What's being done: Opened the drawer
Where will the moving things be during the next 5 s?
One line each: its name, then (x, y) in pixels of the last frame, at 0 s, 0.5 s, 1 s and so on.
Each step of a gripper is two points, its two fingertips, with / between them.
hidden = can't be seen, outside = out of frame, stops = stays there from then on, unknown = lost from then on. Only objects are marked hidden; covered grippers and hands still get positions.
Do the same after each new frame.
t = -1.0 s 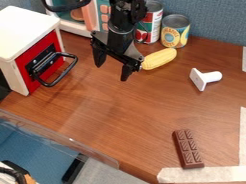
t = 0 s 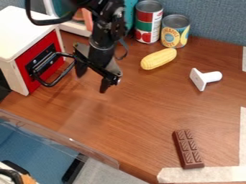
red-fronted wooden drawer: (20, 54) (20, 54) (20, 54) (20, 54) (20, 54) (28, 57) (41, 62) (46, 64) (52, 67) (58, 69) (68, 71)
potato: hidden hidden hidden hidden hidden hidden (32, 56) (38, 59) (45, 61) (51, 64) (60, 65)
blue cloth: hidden hidden hidden hidden hidden hidden (36, 50) (42, 53) (47, 55) (54, 57) (63, 58)
black robot gripper: (79, 77)/(102, 93) (74, 66)/(97, 82) (61, 61)/(83, 78) (53, 66)/(75, 82) (55, 78)/(77, 93) (67, 82)/(77, 88) (85, 86)/(92, 89) (92, 89)/(99, 93) (99, 93)/(106, 96) (107, 96)/(114, 99) (118, 98)/(125, 101)

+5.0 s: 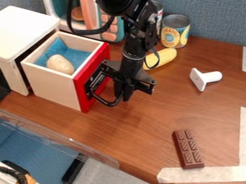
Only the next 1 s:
black robot gripper: (118, 98)/(125, 101) (117, 98)/(125, 101) (110, 89)/(117, 91)

